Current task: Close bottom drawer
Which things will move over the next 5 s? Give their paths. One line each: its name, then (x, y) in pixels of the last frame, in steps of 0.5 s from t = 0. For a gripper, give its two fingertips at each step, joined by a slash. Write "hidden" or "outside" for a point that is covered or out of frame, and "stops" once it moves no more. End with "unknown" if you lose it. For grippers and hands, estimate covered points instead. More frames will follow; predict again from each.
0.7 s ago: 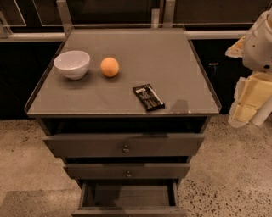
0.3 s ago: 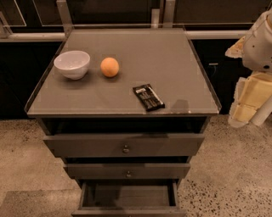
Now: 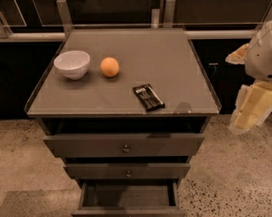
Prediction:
robot gripper with yellow fingers: (226, 60)/(235, 130) (210, 89)/(220, 165) (193, 126)/(194, 197) (180, 159)/(172, 215) (181, 164)/(171, 215) (181, 175)/(169, 215) (177, 184)/(169, 214) (173, 193)/(168, 210) (168, 202)/(168, 206) (168, 204)/(169, 208) (165, 211)/(166, 214)

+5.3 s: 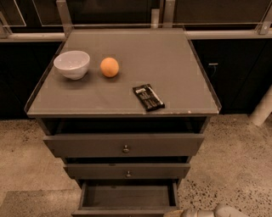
dark gray drawer with small knob: (129, 199) (129, 199) (129, 198) (129, 196) (129, 192) (129, 189) (130, 187) (130, 185) stops
robot gripper with yellow fingers: (164, 214)/(165, 215) (164, 214)/(165, 215) (164, 214)/(165, 215) (163, 213)/(164, 215) (161, 207)/(162, 211) (159, 202)/(159, 205) (157, 197)/(157, 200) (154, 193)/(154, 196) (153, 190)/(153, 194) (161, 192)/(161, 196) (176, 200)/(177, 204)

